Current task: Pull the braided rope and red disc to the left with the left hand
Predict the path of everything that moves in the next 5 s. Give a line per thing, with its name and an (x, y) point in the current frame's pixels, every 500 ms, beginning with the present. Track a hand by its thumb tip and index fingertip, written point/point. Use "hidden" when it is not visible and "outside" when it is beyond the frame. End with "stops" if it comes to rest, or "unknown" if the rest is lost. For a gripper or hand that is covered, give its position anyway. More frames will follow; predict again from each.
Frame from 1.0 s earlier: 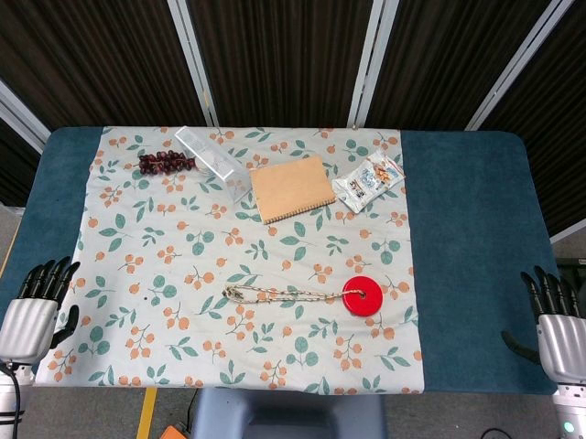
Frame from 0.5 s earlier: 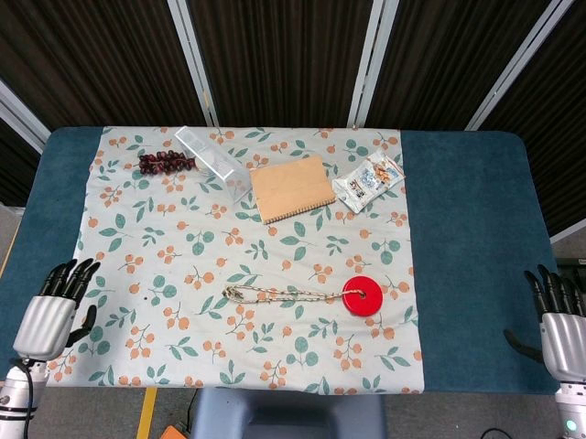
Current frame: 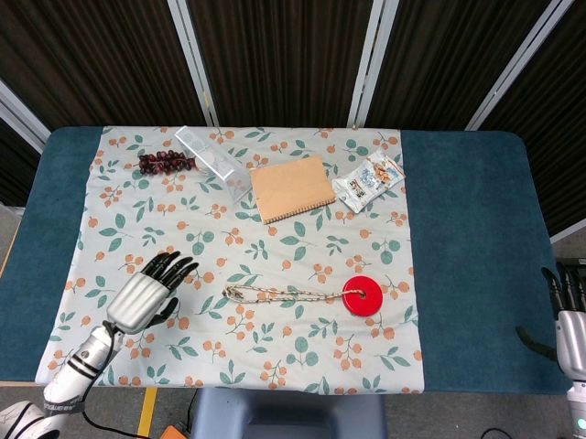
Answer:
red disc: (363, 296) (363, 296) (363, 296) (363, 296) (352, 296) (342, 296) (230, 293) (146, 288) (136, 287) stops
braided rope: (287, 294) (287, 294) (287, 294) (287, 294) (280, 301) (266, 290) (151, 281) (64, 269) (67, 271) (113, 281) (129, 284)
left robot hand: (177, 299)/(198, 264) (218, 305)/(244, 280) (222, 303)/(240, 290) (224, 302)/(238, 294) (220, 305)/(227, 297) (201, 289)/(207, 279) (82, 277)/(86, 264) outside (16, 260)/(15, 241) (106, 268)/(112, 244) (82, 283)/(83, 246)
right robot hand: (516, 327)/(543, 268) (518, 324)/(546, 264) (521, 322)/(550, 264) (522, 321)/(552, 262) (523, 321)/(553, 262) (523, 321)/(554, 262) (523, 320)/(554, 262) (523, 322)/(551, 263) (518, 322)/(546, 263) (516, 320)/(544, 263) (520, 325)/(549, 267)

